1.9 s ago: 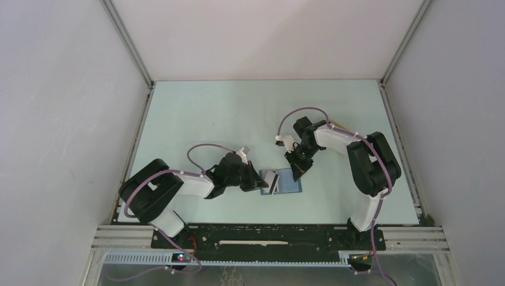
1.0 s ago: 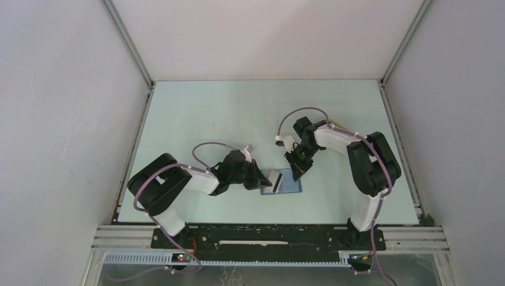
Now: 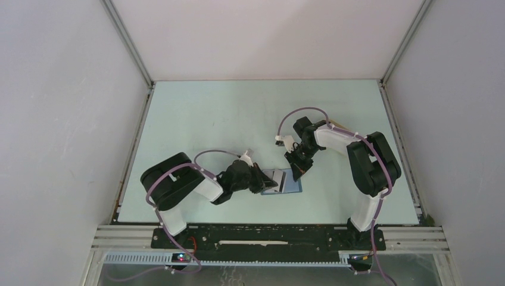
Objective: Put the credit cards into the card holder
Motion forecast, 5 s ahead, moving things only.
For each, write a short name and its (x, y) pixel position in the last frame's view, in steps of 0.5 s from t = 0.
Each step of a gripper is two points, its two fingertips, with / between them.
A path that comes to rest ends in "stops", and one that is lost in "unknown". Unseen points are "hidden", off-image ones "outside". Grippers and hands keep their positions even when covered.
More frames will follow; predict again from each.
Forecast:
robot's right gripper: (295, 180)/(295, 180) (295, 180)/(295, 180) (295, 180)/(295, 180) (295, 180)/(295, 180) (293, 180)/(293, 180) (291, 177)/(291, 177) (291, 177)/(291, 177) (278, 170)/(278, 170) (269, 172)/(269, 172) (268, 174)/(268, 174) (272, 175)/(272, 175)

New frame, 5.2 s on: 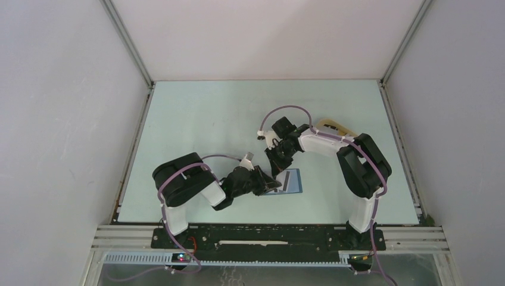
robot's left gripper: (279, 184)/(280, 183) (278, 184)/(280, 183) (274, 185)/(276, 184) (268, 184)/(270, 183) stops
robot's right gripper: (273, 176)/(273, 176) (276, 176)/(276, 176) (279, 178)/(279, 178) (279, 181)/(279, 181) (273, 181)/(273, 181) (275, 182)/(275, 182) (280, 187)/(280, 187) (284, 186)/(284, 186) stops

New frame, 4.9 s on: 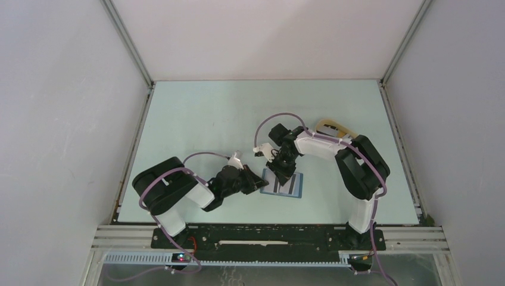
robot's left gripper: (267, 182)/(267, 182) (266, 183)/(268, 182) (274, 170)/(279, 173) (281, 176)/(291, 179) (281, 177)/(294, 179) (281, 177)/(295, 180) (282, 179)/(295, 182) (284, 182)/(297, 184) (278, 172)/(290, 176) (248, 165)/(266, 172) (250, 178)/(262, 180)
robot's right gripper: (282, 184)/(282, 184) (289, 170)/(289, 170) (300, 175)/(300, 171) (302, 172)/(304, 168) (302, 173)/(305, 169) (303, 173)/(305, 170) (303, 173)/(306, 170) (303, 174)/(306, 171) (306, 172)/(308, 170) (303, 185)/(302, 177) (302, 185)/(301, 177)

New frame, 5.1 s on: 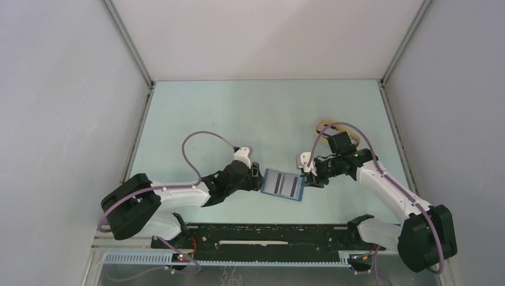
blue card holder: (283, 185) (283, 185) (284, 185) (287, 183) (291, 185) (294, 187) (294, 188) stops
robot's left gripper: (252, 177)/(264, 179) (259, 177)/(261, 177) (262, 175)/(262, 175) (272, 171)/(272, 171) (293, 181)/(293, 181) (308, 187)/(308, 187) (311, 190)/(312, 190) (310, 191)/(313, 192) (303, 179)/(312, 185) (274, 189)/(289, 193) (286, 190)/(298, 190)
robot's right gripper: (302, 185)/(301, 177) (302, 185)/(301, 177) (299, 178)/(300, 174) (308, 175)/(308, 175) (306, 181)/(306, 181) (306, 178)/(306, 178) (306, 168)/(306, 168) (299, 179)/(299, 179) stops

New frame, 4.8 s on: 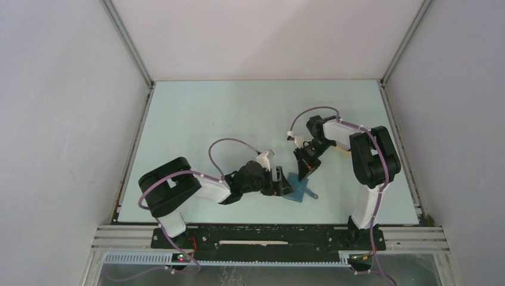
robot's left gripper: (281, 189)/(294, 190) (291, 192)/(297, 191) (293, 192)/(294, 192) (291, 191)/(292, 192) (292, 191)/(293, 192) (290, 190)/(291, 191) (282, 184)/(287, 189) (254, 157)/(272, 169) (248, 156)/(265, 165) (254, 160)/(270, 170) (272, 160)/(282, 168)
robot's right gripper: (300, 181)/(300, 181) (302, 182)/(302, 182) (303, 179)/(303, 179) (307, 172)/(313, 155) (305, 185)/(305, 167) (302, 191)/(301, 179) (299, 187)/(299, 185) (302, 170)/(302, 167) (299, 178)/(298, 174) (309, 195)/(303, 174) (310, 153)/(319, 143)

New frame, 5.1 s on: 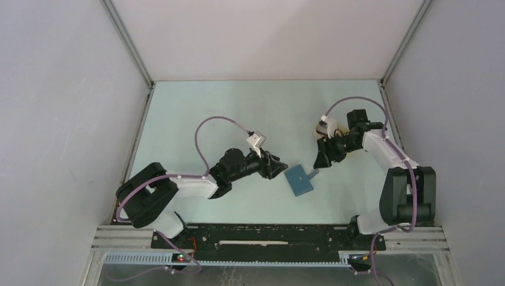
robot's left gripper: (280, 159)/(287, 165) (282, 167)/(288, 171) (279, 164)/(288, 167) (286, 165)/(293, 168) (286, 168)/(293, 170) (287, 171)/(291, 172) (285, 178)/(287, 178) (283, 171)/(285, 172) (298, 173)/(299, 173) (296, 177)/(296, 177) (296, 177)/(296, 177)
robot's right gripper: (314, 166)/(322, 161) (318, 173)/(322, 172) (316, 169)/(318, 169) (319, 168)/(320, 168) (318, 170)/(319, 170) (317, 171)/(317, 171) (308, 171)/(308, 171) (309, 170)/(309, 170) (309, 170)/(309, 170) (306, 171)/(306, 171) (303, 178)/(303, 178)

